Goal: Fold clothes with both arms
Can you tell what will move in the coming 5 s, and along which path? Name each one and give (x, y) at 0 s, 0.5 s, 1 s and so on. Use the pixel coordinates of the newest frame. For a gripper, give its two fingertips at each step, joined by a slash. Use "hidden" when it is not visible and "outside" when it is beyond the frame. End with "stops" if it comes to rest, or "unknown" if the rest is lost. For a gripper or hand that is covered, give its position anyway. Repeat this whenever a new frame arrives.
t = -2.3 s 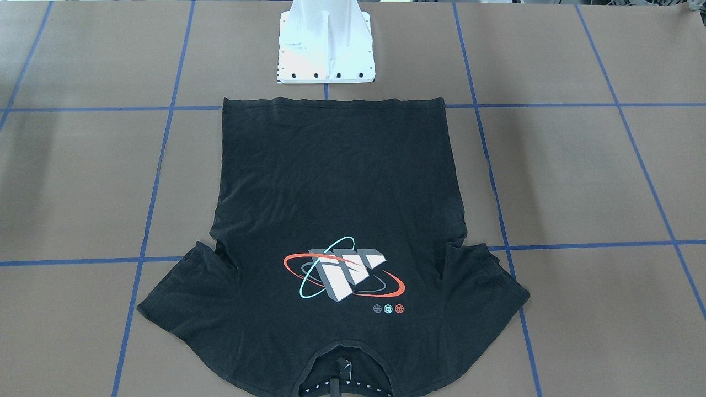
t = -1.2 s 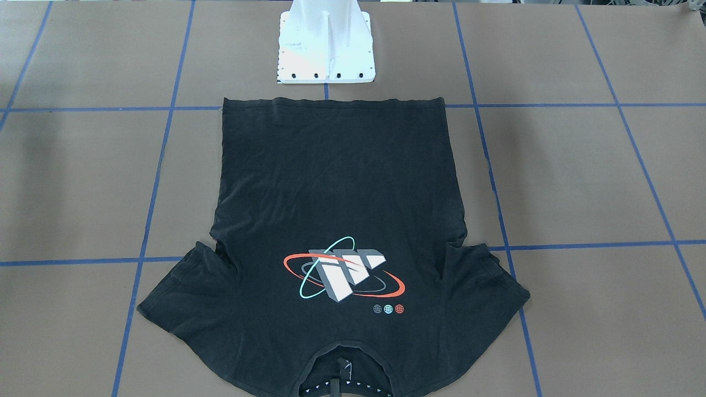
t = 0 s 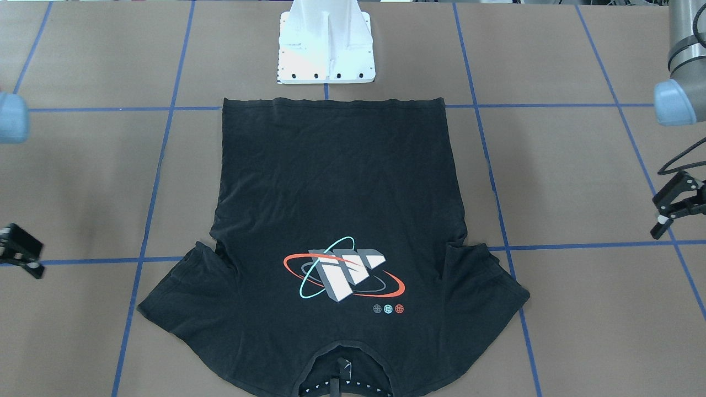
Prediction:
robot's left gripper: outside/(656, 237) (689, 262)/(633, 238) (679, 262)/(625, 237) stops
robot's right gripper: (37, 274)/outside (145, 281)/(99, 286) (160, 293)/(121, 298) (157, 305)/(124, 309) (154, 312)/(126, 315) (152, 312)/(133, 315) (151, 310)/(137, 312) (147, 310)/(144, 311) (164, 310)/(164, 310) (229, 291)/(229, 291) (282, 284)/(281, 284)

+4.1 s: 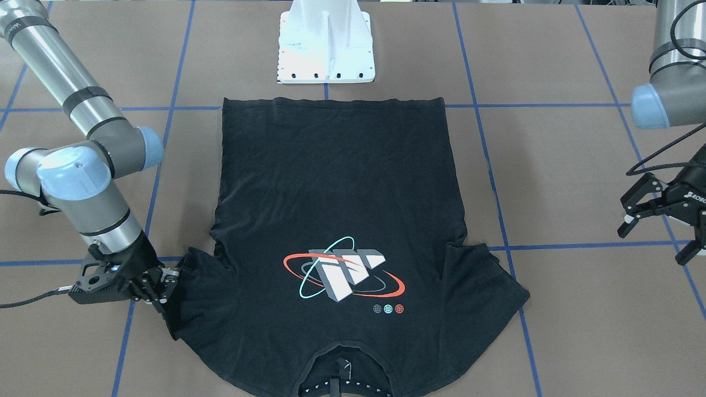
robot's left gripper: (676, 262)/(621, 236) (675, 261)/(621, 236) (675, 261)/(621, 236) (669, 263)/(616, 238) (633, 280)/(585, 264) (574, 291)/(533, 286) (547, 302)/(514, 300) (533, 301)/(512, 299) (524, 300)/(521, 300) (512, 300)/(511, 300) (473, 301)/(473, 301)
robot's right gripper: (172, 308)/(172, 308) (248, 286)/(248, 286) (283, 285)/(283, 285) (289, 288)/(275, 285) (270, 285)/(221, 283) (171, 269)/(117, 274) (125, 261)/(68, 269) stops

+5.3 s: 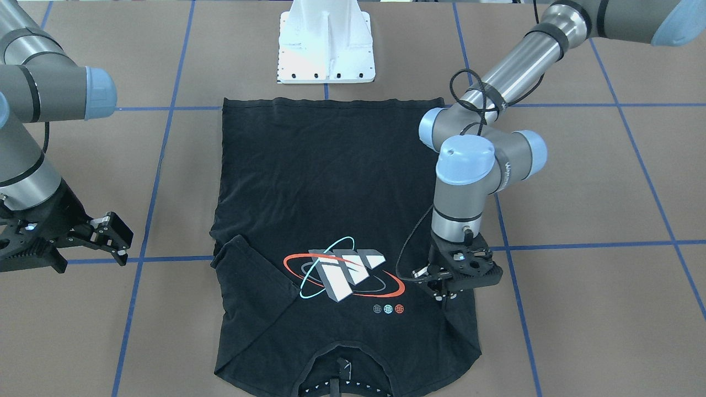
robot's left gripper: (443, 306)/(443, 306) (433, 307)/(433, 307) (448, 290)/(421, 291) (473, 234)/(429, 227) (481, 170)/(442, 160) (460, 122)/(427, 115) (448, 97)/(417, 94) (444, 96)/(420, 94) (445, 98)/(422, 97) (443, 101)/(424, 99) (435, 103)/(434, 103)
robot's right gripper: (124, 262)/(68, 269) (125, 262)/(69, 269) (141, 254)/(86, 260) (197, 206)/(149, 209) (224, 134)/(184, 136) (237, 93)/(201, 95) (241, 86)/(204, 89) stops

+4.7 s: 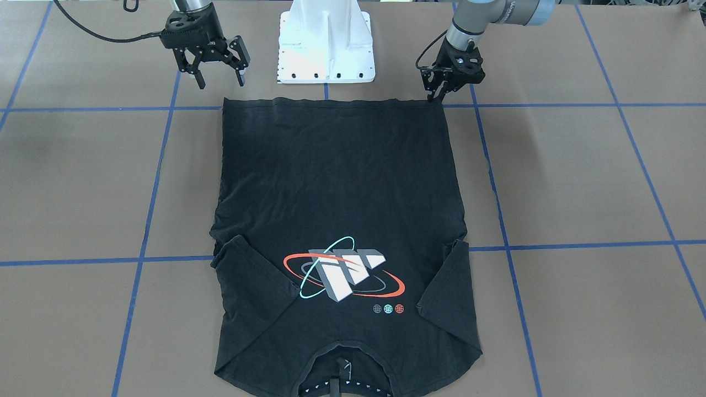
black printed T-shirt: (342, 249) (342, 249) (342, 249) (342, 249) (342, 249) (342, 249) (342, 249) (342, 249) (342, 249) (340, 239) (333, 177)
robot's left gripper: (439, 102)/(429, 101) (436, 103)/(435, 103) (434, 103)/(433, 103) (433, 102)/(432, 102) (432, 101)/(431, 101) (432, 101)/(431, 101) (432, 101)/(431, 101) (430, 99)/(429, 99) (429, 95)/(428, 95) (426, 69)/(425, 69) (437, 21)/(436, 20)
robot's right gripper: (242, 86)/(205, 89) (242, 86)/(205, 89) (239, 95)/(204, 96) (235, 100)/(204, 99) (234, 100)/(213, 99) (232, 101)/(217, 101) (230, 102)/(223, 102) (229, 102)/(224, 102) (227, 103)/(226, 103) (223, 73)/(223, 73) (220, 3)/(220, 3)

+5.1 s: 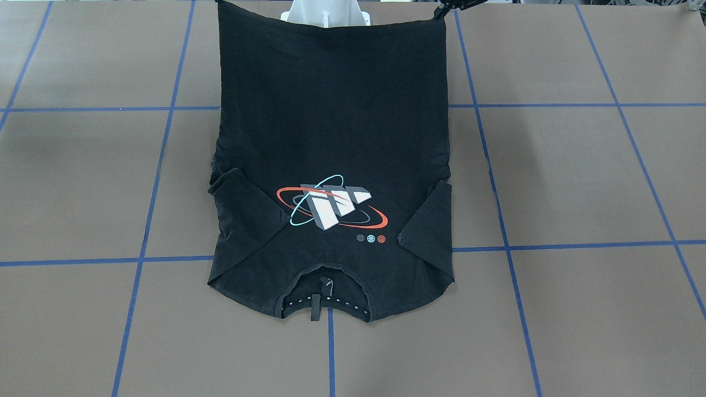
black printed T-shirt: (332, 169) (332, 189) (332, 210) (332, 226) (332, 229) (332, 233) stops
robot's left gripper: (437, 20)/(436, 19) (431, 70)/(430, 69) (444, 147)/(443, 146) (459, 185)/(458, 185) (469, 234)/(468, 234) (467, 265)/(466, 265) (470, 271)/(469, 271) (472, 273)/(457, 273) (491, 252)/(448, 244) (499, 211)/(460, 200) (467, 182)/(434, 172)
robot's right gripper: (220, 2)/(220, 2) (230, 46)/(230, 46) (219, 101)/(219, 101) (203, 129)/(203, 129) (193, 173)/(193, 173) (187, 210)/(187, 210) (188, 228)/(187, 228) (194, 244)/(187, 241) (208, 243)/(167, 233) (213, 237)/(168, 227) (215, 236)/(170, 227)

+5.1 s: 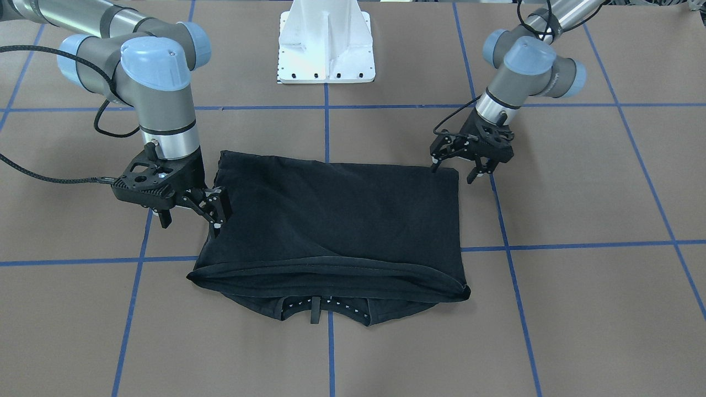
black printed T-shirt: (334, 235) (337, 237) (340, 238) (361, 250) (398, 269) (432, 288) stops
robot's left gripper: (462, 180)/(430, 170) (450, 176)/(428, 169) (444, 176)/(441, 175) (491, 210)/(489, 210) (557, 306)/(556, 305) (578, 358)/(570, 356) (629, 351)/(585, 338) (643, 334)/(589, 318) stops
robot's right gripper: (215, 236)/(170, 227) (218, 234)/(173, 226) (219, 233)/(175, 225) (225, 230)/(181, 222) (231, 227)/(187, 220) (238, 224)/(194, 218) (277, 241)/(235, 235) (332, 253)/(292, 244) (344, 249)/(309, 243) (342, 244)/(316, 239) (339, 242)/(323, 239)

